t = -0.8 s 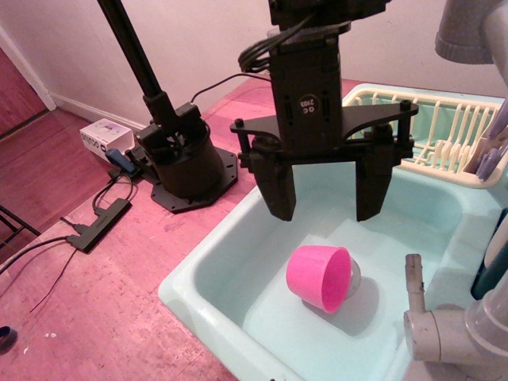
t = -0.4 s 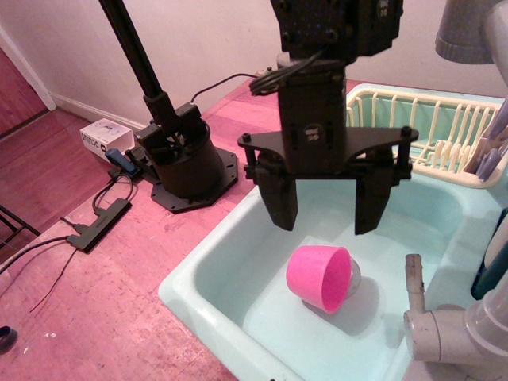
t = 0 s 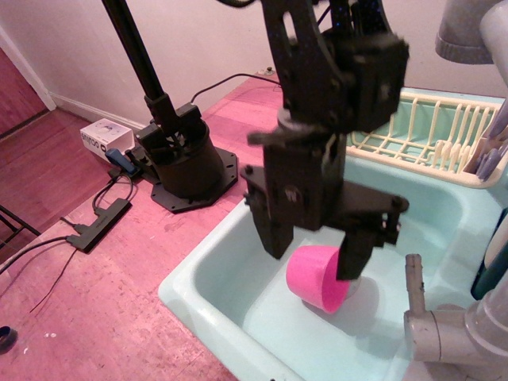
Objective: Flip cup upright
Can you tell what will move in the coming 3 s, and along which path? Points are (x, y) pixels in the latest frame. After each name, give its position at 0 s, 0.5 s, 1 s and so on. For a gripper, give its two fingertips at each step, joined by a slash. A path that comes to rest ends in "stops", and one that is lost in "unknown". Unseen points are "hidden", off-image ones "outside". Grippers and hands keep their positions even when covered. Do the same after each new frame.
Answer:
pink cup: (319, 277) (317, 277) (315, 273) (305, 270) (295, 268) (291, 267) (291, 267)
black robot gripper: (279, 257)/(344, 279) (272, 280)/(326, 302) (274, 271)/(326, 289) (275, 269)/(316, 282) (275, 267)/(306, 275) (267, 252)/(308, 259) (253, 229)/(318, 238)

